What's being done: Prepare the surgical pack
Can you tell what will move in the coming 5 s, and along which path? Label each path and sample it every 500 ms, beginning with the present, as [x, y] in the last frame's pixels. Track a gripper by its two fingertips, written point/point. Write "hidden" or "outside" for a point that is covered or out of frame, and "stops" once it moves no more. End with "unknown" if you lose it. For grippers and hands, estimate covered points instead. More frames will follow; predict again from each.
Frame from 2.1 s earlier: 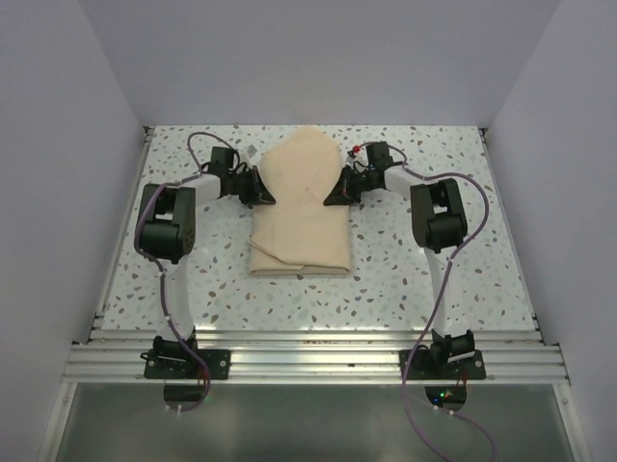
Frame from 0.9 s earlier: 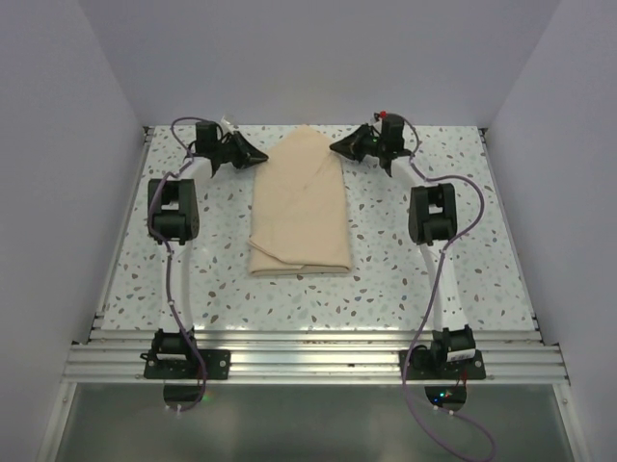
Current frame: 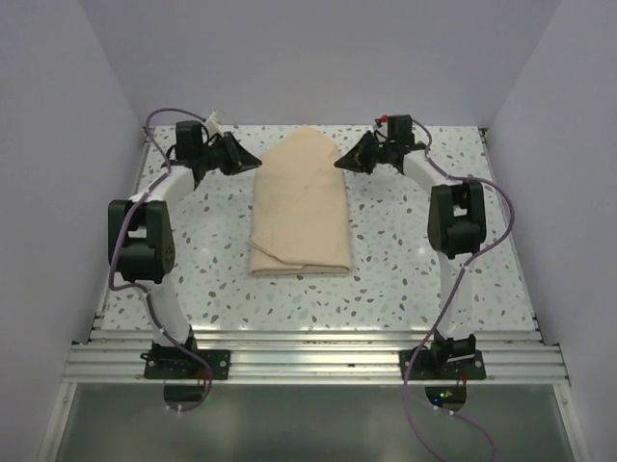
beige surgical wrap pack: [301, 205] [301, 205] [301, 205] [301, 205] [301, 205] [301, 205] [301, 207] [301, 209] [301, 220] [301, 237] [302, 248]
robot's left gripper: [259, 165]/[261, 164] [265, 211]/[265, 211] [261, 196]/[262, 196] [259, 198]/[259, 197] [249, 155]/[259, 148] [264, 157]/[274, 151] [268, 155]/[270, 154] [270, 156]/[270, 156] [262, 166]/[262, 166] [257, 207]/[257, 207] [257, 236]/[257, 236]
robot's right gripper: [335, 166]/[335, 166] [336, 206]/[336, 207] [339, 194]/[339, 195] [340, 199]/[342, 200] [335, 149]/[352, 159] [333, 151]/[346, 159] [326, 155]/[331, 158] [326, 158]/[326, 158] [334, 159]/[334, 160] [337, 216]/[337, 216] [338, 241]/[338, 241]

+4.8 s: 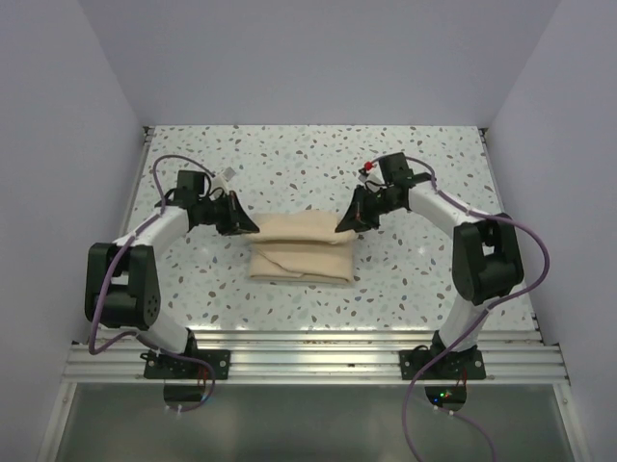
beige surgical wrap pack: [302, 247] [302, 250] [302, 251] [303, 251] [304, 251] [304, 251] [303, 267] [303, 268] [309, 268] [307, 252] [307, 249]
robot's left gripper: [258, 230]/[258, 230] [257, 243]/[257, 243] [252, 243]/[258, 241] [256, 211]/[263, 209] [257, 211]/[264, 209] [254, 211]/[260, 209] [244, 217]/[250, 215] [247, 244]/[247, 244] [263, 267]/[263, 267] [246, 278]/[249, 276] [268, 241]/[280, 242]
robot's right gripper: [338, 231]/[338, 232] [338, 248]/[339, 248] [337, 246]/[352, 252] [320, 213]/[339, 218] [311, 217]/[323, 220] [304, 225]/[307, 225] [321, 273]/[344, 270] [353, 243]/[372, 247] [354, 252]/[356, 252] [323, 196]/[331, 200] [365, 218]/[393, 231]

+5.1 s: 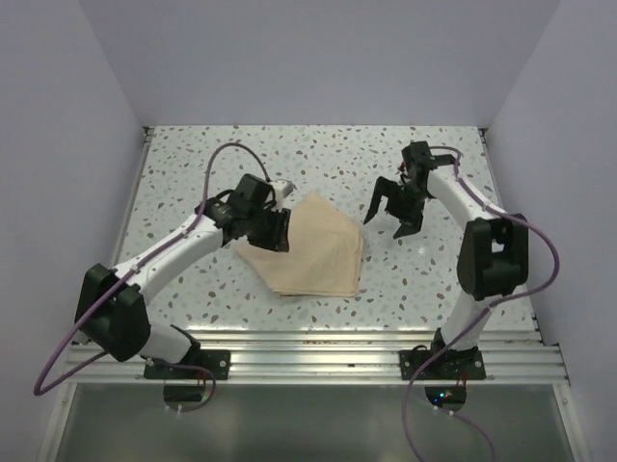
beige surgical wrap pack: [307, 249] [307, 249] [306, 248] [306, 244] [308, 235] [314, 235] [309, 233] [306, 234] [304, 236] [310, 237] [310, 238]
robot's left gripper: [276, 245]/[288, 248] [295, 266]/[312, 282] [283, 262]/[300, 279] [288, 267]/[294, 273] [297, 253]/[298, 253] [307, 249]/[308, 250] [311, 248]/[311, 249] [315, 250]/[315, 251] [314, 252]/[314, 253] [320, 251]/[320, 252] [319, 254]/[320, 254]
robot's right gripper: [366, 223]/[394, 236] [372, 240]/[401, 254] [372, 255]/[401, 268] [370, 254]/[398, 267] [358, 255]/[379, 272] [340, 251]/[342, 253] [312, 231]/[313, 233] [341, 234]/[341, 234] [305, 246]/[305, 246] [334, 230]/[334, 230] [331, 237]/[331, 237]

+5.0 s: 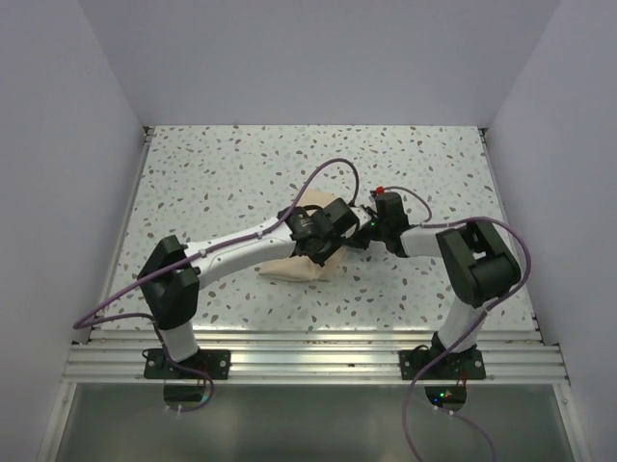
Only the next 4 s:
beige surgical wrap pack: [310, 238] [309, 243] [309, 245] [307, 246] [305, 247] [303, 247] [301, 238] [304, 209] [303, 208]
robot's left gripper: [319, 254]/[320, 254] [316, 264]/[316, 264] [315, 268]/[325, 279] [333, 267]/[334, 268] [325, 292]/[325, 292] [341, 270]/[342, 271] [311, 274]/[312, 275] [291, 246]/[296, 248] [271, 253]/[296, 259]
robot's right gripper: [331, 237]/[331, 237] [332, 229]/[333, 229] [360, 235]/[365, 238] [341, 209]/[341, 209] [348, 223]/[348, 223] [343, 233]/[343, 233] [345, 235]/[345, 235] [346, 218]/[346, 219] [349, 244]/[376, 249]

